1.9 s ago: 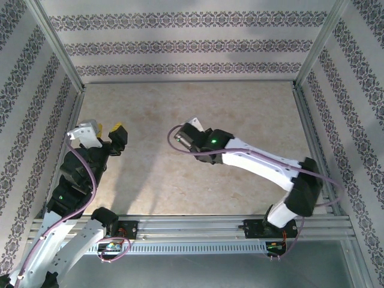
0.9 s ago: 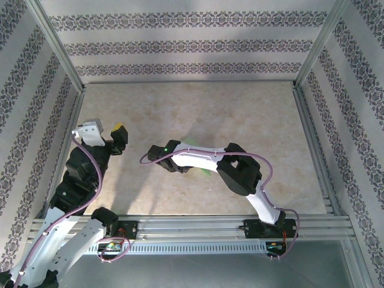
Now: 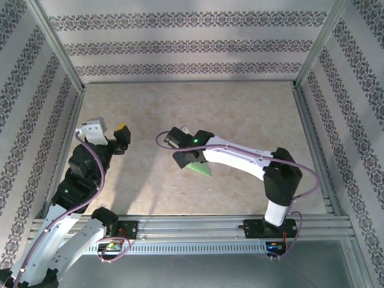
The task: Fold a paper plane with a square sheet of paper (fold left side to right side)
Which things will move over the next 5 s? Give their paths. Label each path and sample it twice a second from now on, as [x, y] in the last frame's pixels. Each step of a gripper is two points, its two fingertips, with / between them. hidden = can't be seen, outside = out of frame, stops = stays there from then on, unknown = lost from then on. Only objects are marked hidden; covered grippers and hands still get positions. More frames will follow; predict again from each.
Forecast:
green folded paper: [193, 158] [193, 158] [193, 158] [193, 158] [190, 154] [186, 148] [191, 146] [193, 154] [193, 157] [194, 160] [195, 162]
robot's left gripper: [106, 126]/[125, 124] [132, 130]/[147, 129] [155, 147]/[166, 142] [170, 157]/[176, 151] [178, 151]/[180, 148] [179, 136]/[179, 136] [183, 133]/[183, 133] [185, 138]/[185, 138] [184, 141]/[185, 141] [168, 144]/[177, 145] [175, 156]/[184, 163]
robot's right gripper: [184, 157]/[202, 145] [206, 144]/[227, 143] [227, 141]/[241, 150] [230, 140]/[242, 150] [232, 140]/[243, 150] [223, 143]/[233, 148] [203, 147]/[208, 144] [199, 146]/[201, 145] [199, 143]/[199, 142] [200, 151]/[200, 151] [203, 153]/[203, 153]

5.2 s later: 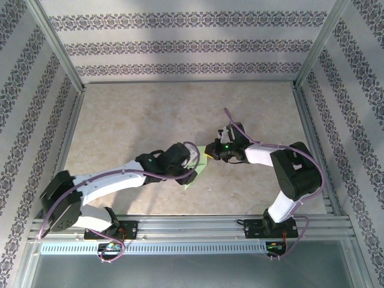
green folded paper: [195, 163] [195, 162] [195, 162] [195, 161] [197, 162] [199, 163] [200, 164] [202, 162] [204, 162] stops
robot's left gripper: [184, 166]/[193, 174] [194, 168]/[203, 177] [193, 167]/[201, 177] [194, 171]/[197, 175] [195, 172]/[195, 172] [196, 170]/[196, 171] [198, 171]/[198, 172] [201, 170]/[201, 170] [205, 167]/[205, 167] [206, 168]/[207, 168] [208, 168]/[208, 168]
robot's right gripper: [204, 153]/[204, 153] [204, 152]/[205, 152] [205, 152]/[205, 152] [205, 152]/[205, 152] [205, 152]/[207, 153] [225, 143]/[231, 148] [227, 150]/[233, 155] [215, 153]/[221, 157] [209, 156]/[214, 160] stops

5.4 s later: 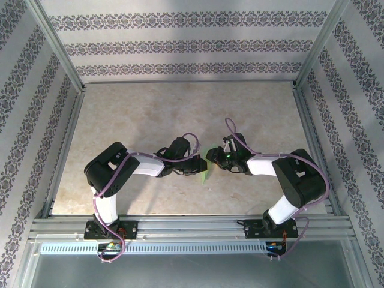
robot's left gripper: [207, 169]/[208, 168] [202, 166]/[206, 165] [203, 164]/[206, 163] [204, 164]/[204, 164] [203, 165]/[203, 165] [201, 163]/[201, 163] stops

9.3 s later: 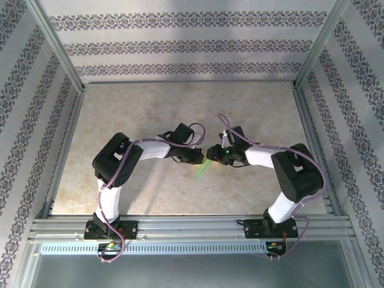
robot's left gripper: [202, 162]/[202, 162] [202, 161]/[203, 161] [202, 161]/[203, 161] [202, 161]/[203, 161] [203, 161]/[203, 161] [202, 160]/[203, 160] [198, 147]/[198, 147] [206, 163]/[206, 163] [204, 167]/[205, 167] [201, 171]/[202, 171] [201, 172]/[201, 172]

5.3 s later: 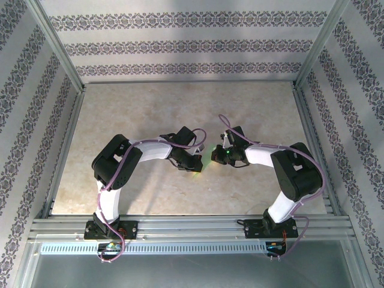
robot's left gripper: [201, 172]/[201, 172] [201, 172]/[201, 172] [201, 172]/[201, 172] [201, 172]/[201, 172] [201, 172]/[201, 172] [201, 172]/[201, 172] [201, 172]/[201, 172] [201, 172]/[201, 172] [200, 171]/[200, 171] [211, 165]/[211, 165] [212, 164]/[213, 164]
robot's right gripper: [212, 158]/[212, 158] [207, 161]/[207, 161] [207, 161]/[207, 161] [212, 158]/[212, 158] [221, 152]/[221, 152] [227, 148]/[227, 148] [213, 147]/[213, 147] [216, 150]/[216, 150] stops

